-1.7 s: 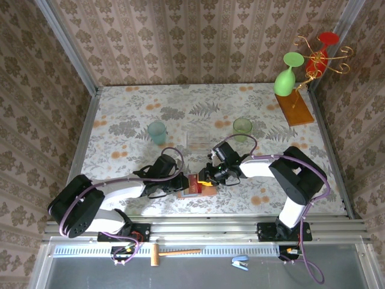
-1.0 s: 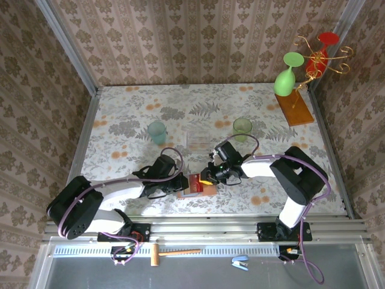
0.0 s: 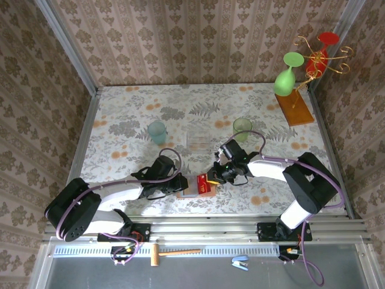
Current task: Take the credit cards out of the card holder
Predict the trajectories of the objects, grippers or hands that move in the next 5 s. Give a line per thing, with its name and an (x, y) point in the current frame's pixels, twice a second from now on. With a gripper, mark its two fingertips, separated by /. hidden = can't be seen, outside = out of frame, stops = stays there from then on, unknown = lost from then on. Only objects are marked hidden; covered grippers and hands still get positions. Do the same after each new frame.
first red credit card: (204, 184) (204, 183) (203, 182) (202, 183) (202, 183) (202, 182) (203, 178) (205, 164) (201, 148) (199, 145) (199, 145)
robot's left gripper: (186, 185)/(188, 185) (186, 184)/(188, 184) (183, 183)/(185, 182) (180, 184)/(183, 183) (179, 185)/(182, 184) (179, 185)/(182, 184) (179, 185)/(181, 184) (177, 184)/(179, 183) (174, 182)/(177, 181) stops
robot's right gripper: (208, 180)/(209, 180) (208, 179)/(209, 179) (206, 180)/(207, 180) (205, 181)/(206, 181) (203, 181)/(204, 182) (204, 182)/(204, 182) (206, 178)/(206, 178) (208, 163)/(208, 163) (204, 147)/(204, 147) (201, 136)/(201, 136) (201, 142)/(201, 142)

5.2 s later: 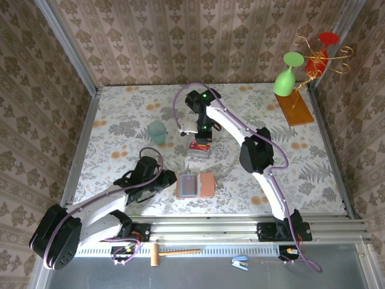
first red credit card: (199, 146) (200, 146) (201, 145) (200, 149) (201, 154) stops
robot's left gripper: (172, 179)/(176, 177) (171, 179)/(175, 177) (171, 181)/(175, 178) (171, 180)/(175, 178) (171, 181)/(175, 179) (171, 181)/(175, 179) (171, 180)/(175, 178) (174, 176)/(178, 174) (178, 177)/(181, 176) (178, 186)/(179, 185) (177, 187)/(178, 187)
robot's right gripper: (201, 144)/(201, 144) (202, 143)/(202, 143) (203, 142)/(203, 142) (202, 145)/(202, 145) (202, 153)/(202, 153) (202, 154)/(201, 150) (201, 146)/(201, 142) (203, 146)/(207, 141) (198, 163)/(202, 162) (191, 179)/(195, 179) (186, 180)/(191, 181)

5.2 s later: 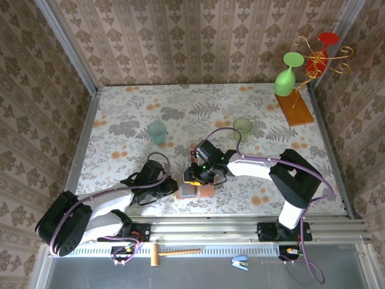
robot's left gripper: (177, 188)/(178, 187) (177, 188)/(178, 187) (177, 188)/(178, 187) (177, 188)/(178, 187) (177, 186)/(178, 186) (181, 182)/(182, 182) (186, 181)/(187, 181) (188, 180)/(189, 180) (193, 178)/(195, 178) (202, 175)/(204, 174) (212, 177)/(213, 177)
robot's right gripper: (185, 181)/(191, 183) (185, 185)/(192, 186) (188, 185)/(195, 187) (190, 185)/(197, 186) (192, 184)/(198, 186) (191, 184)/(197, 186) (192, 184)/(197, 186) (193, 180)/(198, 183) (200, 176)/(206, 178) (210, 174)/(216, 176) (218, 174)/(225, 177)

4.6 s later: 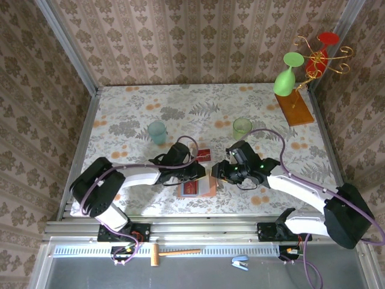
robot's left gripper: (205, 175)/(206, 174) (212, 177)/(213, 177) (214, 174)/(215, 174) (207, 171)/(209, 171) (194, 175)/(195, 174) (188, 181)/(189, 180) stops
robot's right gripper: (212, 174)/(218, 176) (219, 174)/(225, 177) (220, 175)/(226, 177) (216, 174)/(222, 176) (198, 174)/(205, 176) (191, 180)/(198, 181) (190, 181)/(195, 183) (191, 183)/(196, 184) (191, 183)/(196, 185) (192, 183)/(199, 185) (194, 182)/(201, 184)

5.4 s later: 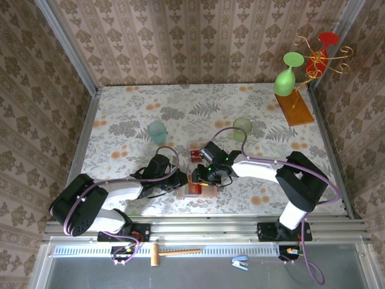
second red credit card: (195, 185) (195, 185) (195, 185) (194, 185) (194, 185) (194, 185) (196, 184) (202, 184) stops
robot's right gripper: (194, 181)/(200, 183) (199, 180)/(204, 181) (198, 179)/(202, 180) (200, 180)/(203, 182) (199, 181)/(201, 182) (198, 181)/(200, 183) (200, 181)/(201, 181) (208, 180)/(209, 181) (210, 182)/(211, 182) (208, 184)/(210, 184) (206, 183)/(208, 184)

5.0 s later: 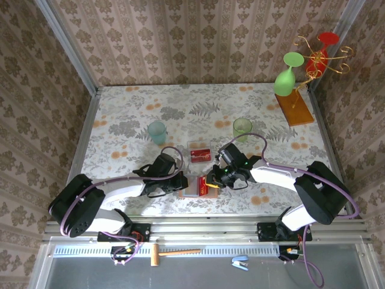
second red credit card: (203, 186) (204, 182) (205, 178) (206, 174) (209, 171) (207, 164) (204, 156) (203, 152) stops
robot's left gripper: (187, 185)/(188, 184) (187, 184)/(188, 184) (187, 184)/(188, 184) (185, 183)/(186, 182) (183, 181)/(184, 181) (179, 182)/(180, 182) (175, 182)/(177, 181) (175, 179)/(176, 178) stops
robot's right gripper: (206, 183)/(208, 184) (207, 185)/(208, 185) (208, 183)/(208, 183) (210, 174)/(210, 174) (213, 173)/(213, 173) (210, 161)/(210, 161) (205, 151)/(205, 151) (204, 143)/(204, 143) (203, 146)/(203, 146) stops

